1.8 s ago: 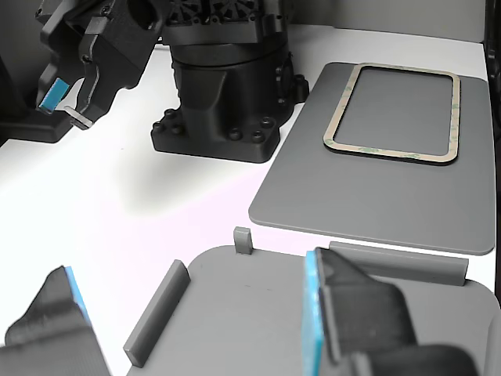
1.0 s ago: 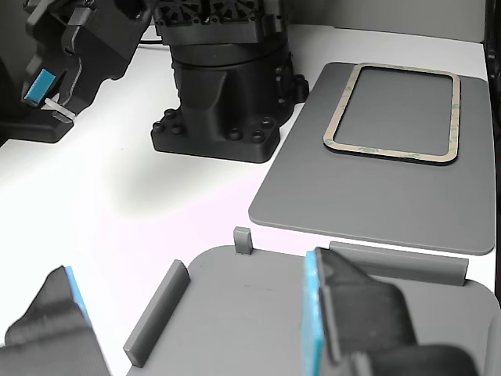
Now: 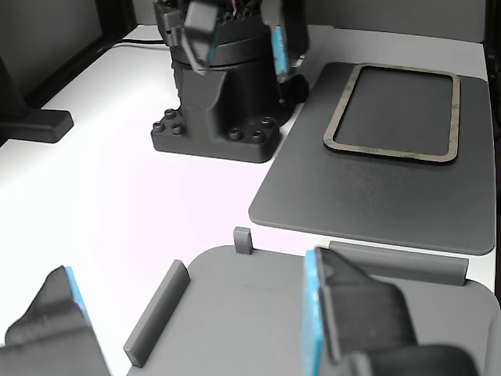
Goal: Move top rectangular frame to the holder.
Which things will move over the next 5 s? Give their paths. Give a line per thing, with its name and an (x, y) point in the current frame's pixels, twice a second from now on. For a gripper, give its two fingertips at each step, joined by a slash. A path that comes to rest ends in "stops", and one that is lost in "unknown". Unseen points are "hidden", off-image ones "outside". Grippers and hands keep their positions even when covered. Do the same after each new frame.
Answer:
rectangular frame with tape backing: (400, 110) (400, 110) (400, 110) (400, 110) (400, 110) (400, 110) (400, 110) (404, 105) (409, 100) (415, 115) (423, 136)
right gripper: (204, 70)/(284, 77) (326, 96)/(372, 92) (405, 116)/(426, 104) (419, 127)/(432, 111) (418, 139)/(426, 125) (412, 151)/(418, 140) (407, 164)/(410, 155) (407, 155)/(410, 147) (407, 146)/(410, 138) (370, 144)/(379, 139) (324, 144)/(341, 143)

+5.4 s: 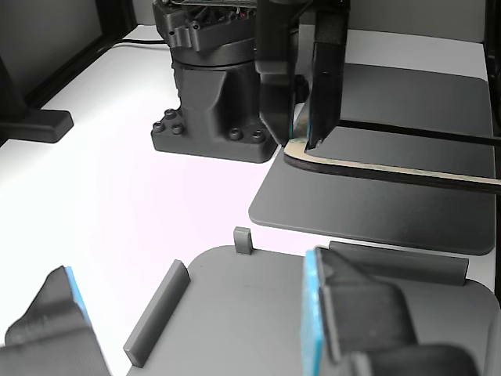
rectangular frame with tape backing: (429, 152) (365, 221) (341, 282) (334, 301) (328, 319) (326, 328) stops
right gripper: (287, 144)/(310, 146) (161, 187)/(179, 194) (125, 258)/(143, 266) (130, 284)/(149, 293) (135, 307)/(155, 316) (140, 315)/(159, 323) (142, 318)/(160, 326) (143, 321)/(161, 329) (144, 323)/(165, 332) (133, 305)/(162, 317) (85, 218)/(113, 232)

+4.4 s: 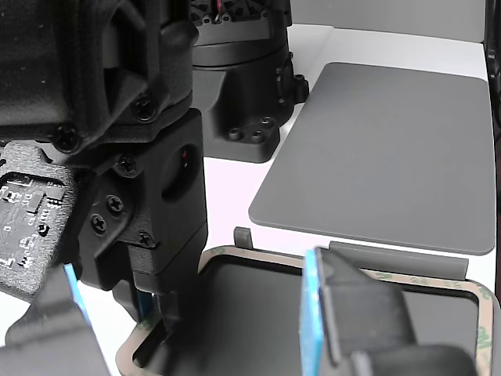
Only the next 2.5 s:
right gripper: (142, 323)/(171, 334) (95, 236)/(123, 249) (47, 149)/(74, 164) (0, 62)/(26, 80) (28, 92)/(60, 109) (45, 110)/(80, 127)

